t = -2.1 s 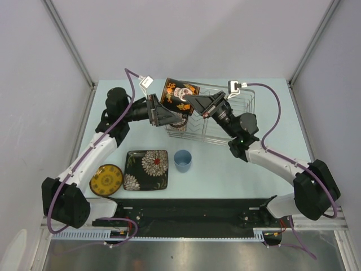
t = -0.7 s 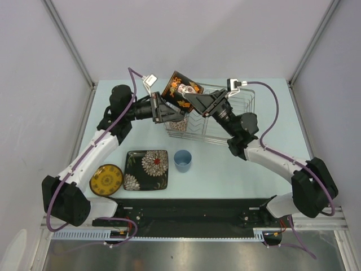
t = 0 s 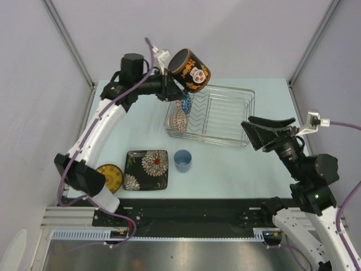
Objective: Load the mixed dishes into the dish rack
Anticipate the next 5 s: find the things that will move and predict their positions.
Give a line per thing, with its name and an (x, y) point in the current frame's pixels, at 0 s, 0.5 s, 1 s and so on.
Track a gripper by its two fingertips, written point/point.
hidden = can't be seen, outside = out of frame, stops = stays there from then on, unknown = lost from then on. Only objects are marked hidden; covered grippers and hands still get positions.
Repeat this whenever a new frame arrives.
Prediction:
black floral skull mug: (189, 71) (231, 99) (237, 106) stops
blue plastic cup: (183, 160) (183, 160) (183, 160) (183, 160) (183, 160) (183, 160) (183, 160) (183, 160) hidden hidden (188, 146)
robot's left gripper: (186, 95)/(187, 96) (220, 113)/(222, 115) (226, 115)/(228, 117) (221, 119)/(223, 121) (222, 119)/(224, 122) (221, 109)/(232, 122) (196, 80)/(211, 93) (145, 111)/(162, 120) stops
robot's right gripper: (242, 120)/(249, 115) (244, 136)/(254, 133) (244, 141)/(255, 138) (246, 143)/(256, 141) (245, 144)/(254, 143) (244, 145)/(254, 145) (218, 151)/(228, 150) (177, 170)/(187, 159) (171, 171)/(179, 161) (175, 170)/(177, 167) (181, 154)/(181, 154)

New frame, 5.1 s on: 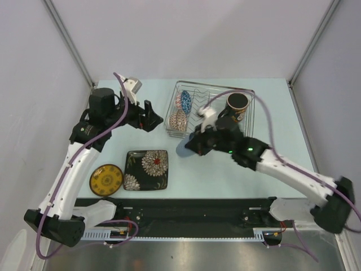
blue plastic cup: (188, 146) (197, 134) (194, 126) (190, 125) (187, 124) (203, 122) (226, 125) hidden hidden hidden hidden
robot's left gripper: (146, 112)/(163, 119) (171, 121)/(170, 117) (179, 129)/(177, 128) (187, 129)/(185, 128) (188, 128)/(187, 128) (191, 100)/(198, 105) (219, 122)/(225, 134) (219, 118)/(223, 131) (231, 123)/(232, 137) (230, 121)/(232, 136) (229, 118)/(232, 137)
robot's right gripper: (186, 145)/(186, 145) (202, 131)/(202, 131) (203, 123)/(203, 123) (196, 122)/(196, 122) (194, 122)/(194, 122) (237, 131)/(242, 130) (245, 147)/(252, 147) (245, 150)/(252, 151) (246, 152)/(253, 153) stops

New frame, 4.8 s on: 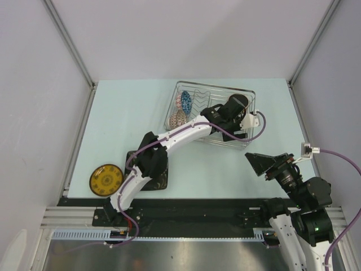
blue plastic cup: hidden (223, 129) (223, 129) (223, 129) (223, 129) (223, 129) (224, 128) (226, 125) (229, 123) (234, 125) (236, 127)
robot's left gripper: (229, 118)/(232, 136) (227, 118)/(231, 137) (207, 95)/(218, 112) (179, 100)/(193, 111) (176, 103)/(189, 115) (176, 102)/(190, 113) (177, 103)/(191, 114) (177, 102)/(191, 113) (176, 104)/(190, 115) (174, 103)/(188, 114) (173, 102)/(188, 114)
robot's right gripper: (247, 152)/(253, 153) (246, 153)/(253, 153) (241, 146)/(251, 149) (216, 132)/(233, 134) (218, 129)/(235, 132) (215, 132)/(232, 135) (213, 131)/(229, 135) (215, 131)/(228, 134) (226, 119)/(237, 126) (231, 124)/(238, 136) (244, 119)/(246, 133)

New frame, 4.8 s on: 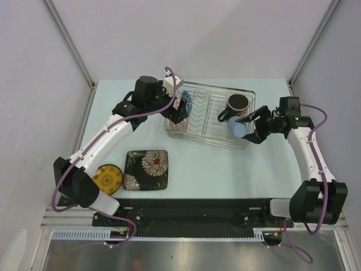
blue plastic cup: (237, 127) (235, 126) (233, 127) (231, 131) stops
robot's left gripper: (173, 102)/(188, 114) (173, 102)/(188, 114) (172, 104)/(187, 117) (172, 105)/(187, 117) (172, 105)/(187, 117) (171, 104)/(185, 116) (131, 109)/(147, 120) (119, 142)/(131, 156) (115, 159)/(123, 174) (116, 159)/(123, 175) (125, 159)/(131, 175)
robot's right gripper: (237, 122)/(242, 136) (239, 122)/(242, 136) (232, 120)/(232, 134) (233, 124)/(232, 137) (233, 121)/(232, 137) (239, 112)/(241, 132) (204, 137)/(219, 140) (177, 165)/(190, 165) (169, 169)/(179, 169) (165, 172)/(173, 171) (164, 171)/(171, 170)

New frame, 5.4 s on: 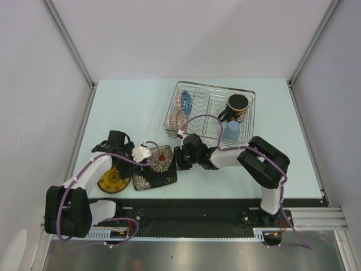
black square floral plate: (153, 168) (155, 168) (164, 167) (175, 141) (182, 108) hidden hidden hidden (202, 103) stops
robot's left gripper: (125, 159)/(131, 175) (124, 159)/(131, 175) (120, 139)/(131, 153) (114, 135)/(127, 146) (115, 136)/(127, 146) stops
robot's right gripper: (168, 170)/(171, 170) (171, 169)/(171, 169) (182, 165)/(182, 165) (192, 141)/(192, 141) (211, 85)/(211, 85) (217, 76)/(217, 76) (216, 85)/(216, 85) (212, 87)/(212, 87) (210, 90)/(210, 90) (209, 93)/(209, 93) (210, 94)/(216, 81)

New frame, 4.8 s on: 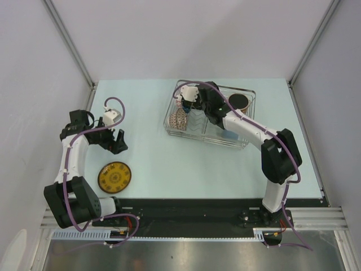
round yellow plate: (115, 177) (115, 177) (115, 177) (115, 177) (115, 177) (123, 174) (131, 172) (137, 170) (159, 145) (185, 117) hidden
robot's left gripper: (115, 138)/(127, 147) (114, 139)/(127, 147) (103, 144)/(116, 153) (86, 163)/(100, 173) (94, 180)/(104, 194) (104, 176)/(112, 192) (116, 171)/(123, 187) (120, 171)/(127, 186) (110, 139)/(121, 153) (112, 137)/(123, 146) (112, 136)/(124, 145)
robot's right gripper: (210, 93)/(212, 89) (208, 94)/(217, 77) (184, 111)/(202, 96) (159, 155)/(174, 143) (144, 170)/(156, 164) (143, 173)/(154, 169) (143, 170)/(152, 168) (149, 168)/(149, 168) (157, 164)/(157, 164) (199, 114)/(199, 114) (217, 110)/(217, 110)

